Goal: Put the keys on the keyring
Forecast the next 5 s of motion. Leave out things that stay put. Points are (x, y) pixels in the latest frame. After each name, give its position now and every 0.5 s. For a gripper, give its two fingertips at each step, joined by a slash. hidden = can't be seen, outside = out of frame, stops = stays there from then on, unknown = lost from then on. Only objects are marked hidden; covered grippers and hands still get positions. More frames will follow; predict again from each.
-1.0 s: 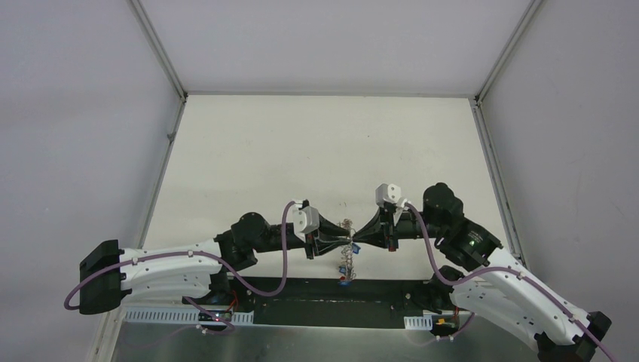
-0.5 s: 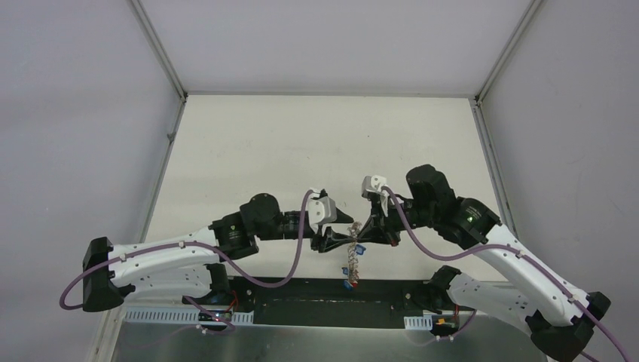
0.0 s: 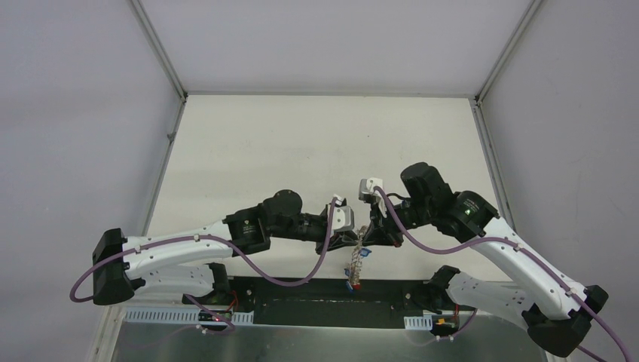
metal keyring disc with colored keys: (357, 255) (357, 254) (356, 253) (345, 247) (345, 239) (343, 239) (344, 240) (348, 239) (343, 238) (350, 243) (344, 237)
key with blue tag: (364, 251) (364, 251) (364, 251) (351, 244) (350, 238) (349, 239) (349, 239) (348, 241) (347, 242) (354, 242) (355, 237)
robot's left gripper: (359, 238)/(359, 242) (361, 240)/(362, 244) (363, 241)/(363, 241) (348, 235)/(348, 235) (343, 226)/(343, 226) (347, 225)/(347, 225) stops
robot's right gripper: (363, 242)/(363, 242) (362, 242)/(362, 242) (363, 242)/(363, 240) (365, 241)/(367, 226) (358, 243)/(358, 230) (352, 243)/(351, 228) (352, 237)/(352, 236) (351, 238)/(351, 238) (350, 239)/(350, 238) (353, 237)/(355, 226) (367, 239)/(372, 220)

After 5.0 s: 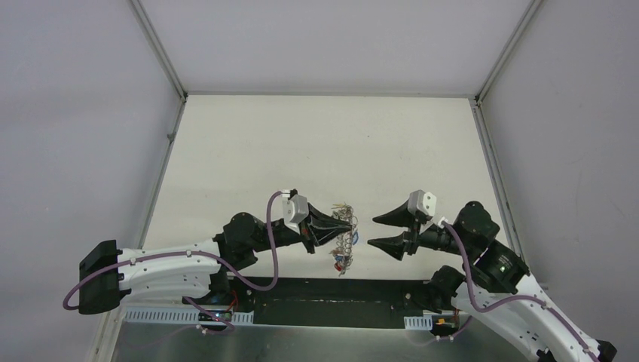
metal keyring disc with colored keys: (343, 236) (352, 232) (354, 215) (360, 198) (355, 208) (347, 216) stops
key with blue tag: (355, 237) (361, 227) (360, 209) hidden (344, 210) (338, 220) (334, 222) stops
robot's left gripper: (351, 225)/(351, 225) (356, 214)/(356, 214) (355, 196)/(356, 196) (362, 175)/(362, 175) (339, 206)/(339, 206) (315, 209)/(335, 220) (297, 195)/(320, 203) (250, 186)/(275, 186) (228, 185)/(257, 186) (222, 178)/(249, 179) (219, 171)/(246, 171)
robot's right gripper: (367, 239)/(372, 220) (364, 240)/(375, 210) (369, 237)/(385, 209) (372, 237)/(389, 211) (372, 237)/(389, 211) (367, 236)/(383, 211) (351, 230)/(367, 210) (385, 192)/(407, 190) (408, 195)/(435, 196) (412, 188)/(439, 190) (410, 177)/(437, 178)

